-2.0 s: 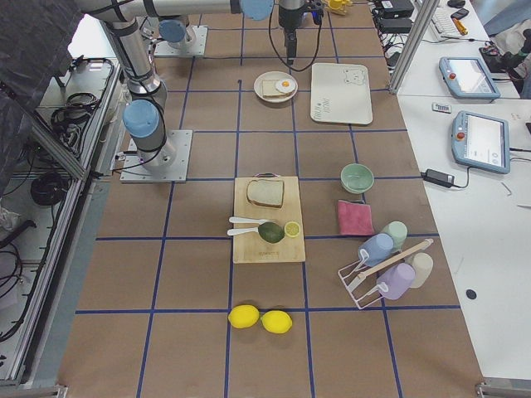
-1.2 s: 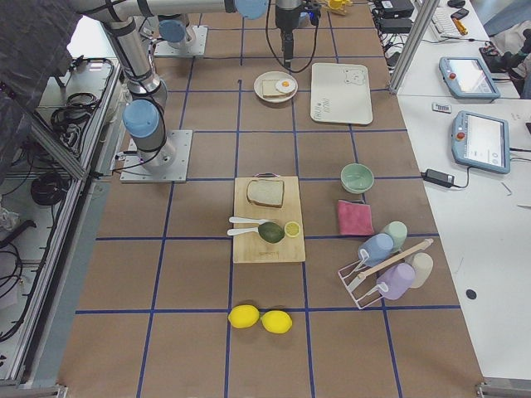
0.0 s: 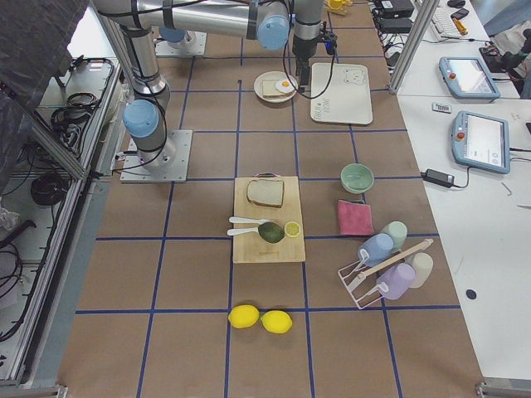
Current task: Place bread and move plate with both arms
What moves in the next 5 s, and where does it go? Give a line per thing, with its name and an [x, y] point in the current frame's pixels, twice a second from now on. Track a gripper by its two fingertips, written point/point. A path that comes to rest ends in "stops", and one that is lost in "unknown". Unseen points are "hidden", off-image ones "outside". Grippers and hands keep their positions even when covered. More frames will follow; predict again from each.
robot's right gripper: [299, 77]/[301, 92] [303, 81]/[305, 97] [301, 91]/[302, 107] [286, 127]/[284, 144] [269, 162]/[265, 177] [262, 177]/[259, 187] [265, 181]/[264, 189] [267, 179]/[266, 188] [266, 180]/[265, 188] [264, 184]/[264, 187] [265, 185]/[264, 187]

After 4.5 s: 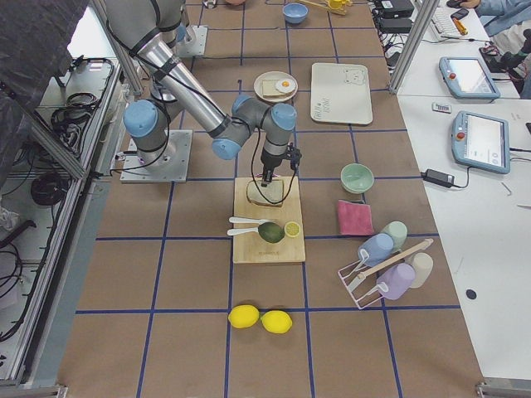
top bread slice: [265, 193] [265, 194] [265, 195] [269, 192] [273, 187] [277, 180] [281, 142] [285, 105] [285, 77] stops
robot's right gripper: [264, 184]/[264, 187] [265, 185]/[264, 187] [264, 186]/[264, 186] [266, 186]/[266, 186] [269, 185]/[269, 185] [276, 168]/[276, 169] [284, 138]/[284, 138] [284, 91]/[284, 91] [282, 64]/[282, 64] [281, 66]/[281, 67] [279, 69]/[279, 69]

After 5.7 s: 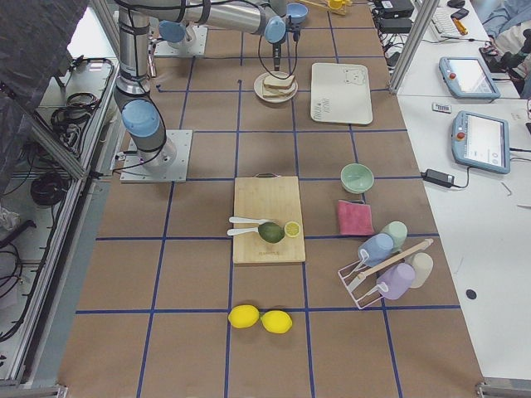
top bread slice: [279, 81] [278, 82] [278, 82] [278, 82] [278, 82] [278, 82] [278, 82] [278, 82] [281, 80] [287, 75] [299, 73]
round cream plate: [275, 86] [275, 86] [275, 86] [275, 86] [275, 86] [275, 86] [275, 86] [275, 86] [279, 84] [286, 80] [297, 78]
bottom bread slice: [274, 88] [274, 88] [274, 88] [274, 88] [274, 88] [274, 88] [274, 88] [274, 88] [277, 86] [284, 82] [295, 80]
robot's left gripper: outside outside outside/[285, 4] [285, 1]/[288, 11] [288, 33]/[289, 42] [288, 53]/[287, 63] [282, 64]/[281, 71] [279, 69]/[278, 75] [279, 74]/[278, 77] [284, 71]/[284, 71] [297, 56]/[297, 56]
robot's right gripper: [277, 69]/[277, 71] [287, 55]/[288, 66] [303, 51]/[306, 66] [300, 48]/[302, 64] stops

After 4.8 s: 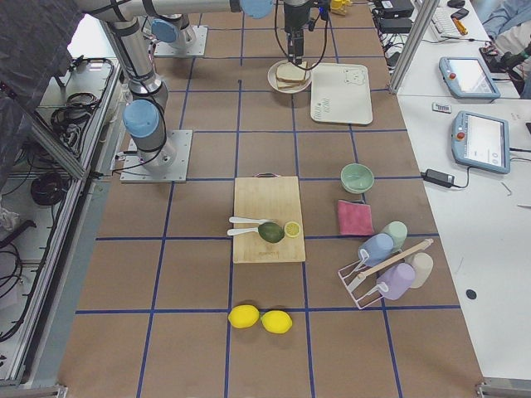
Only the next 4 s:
top bread slice: [291, 72] [308, 74] [325, 77] [336, 79] [337, 83] stops
round cream plate: [290, 77] [307, 79] [324, 81] [335, 83] [337, 86] stops
bottom bread slice: [288, 80] [305, 82] [322, 83] [333, 86] [335, 89] stops
robot's left gripper: [291, 62]/[291, 62] [309, 52]/[309, 52] [330, 58]/[330, 58] [335, 70]/[335, 70] [336, 67]/[337, 69] [333, 32]/[335, 41] outside/[318, 6] outside outside

